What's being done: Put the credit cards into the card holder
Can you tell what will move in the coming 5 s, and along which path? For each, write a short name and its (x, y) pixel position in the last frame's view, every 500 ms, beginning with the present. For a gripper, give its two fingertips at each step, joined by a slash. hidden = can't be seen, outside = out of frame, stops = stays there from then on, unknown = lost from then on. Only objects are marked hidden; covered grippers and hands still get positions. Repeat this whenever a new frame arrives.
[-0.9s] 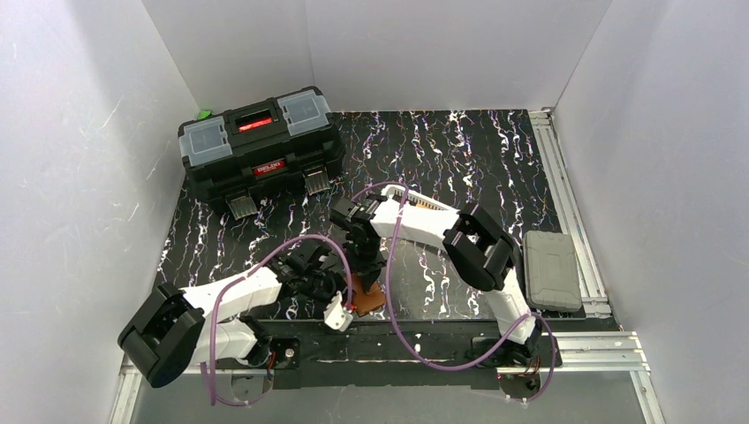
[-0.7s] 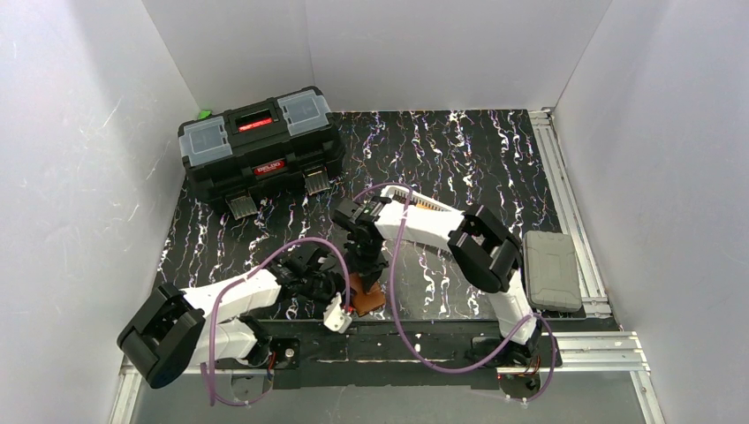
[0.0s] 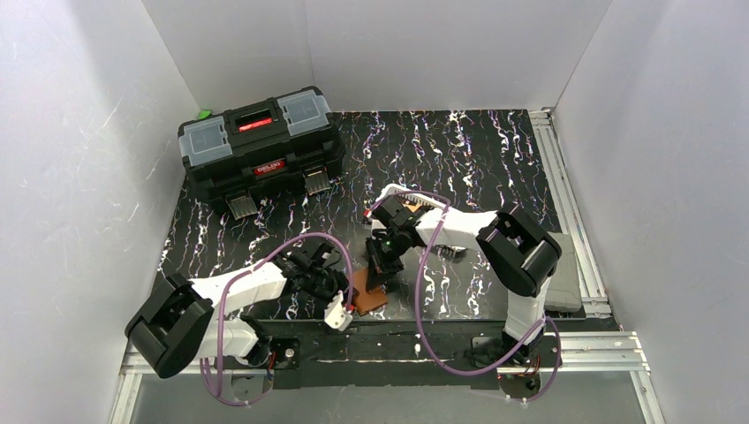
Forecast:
brown leather card holder: (366, 292) (375, 284) (381, 279) (387, 276) stops
left gripper: (353, 285)/(349, 296) (356, 287)/(351, 298) (357, 287)/(351, 299) (359, 273)/(352, 284) (348, 258)/(339, 267) (331, 245)/(320, 251) (314, 233)/(300, 234) (305, 225)/(287, 225) (300, 223)/(279, 223) (293, 223)/(263, 223) (288, 211)/(242, 212)
right gripper: (369, 289)/(376, 286) (379, 283)/(387, 280) (386, 276)/(395, 274) (385, 270)/(407, 264) (412, 260)/(441, 260) (451, 251)/(488, 259) (489, 243)/(535, 258) (502, 231)/(551, 248) (495, 221)/(544, 235) stops

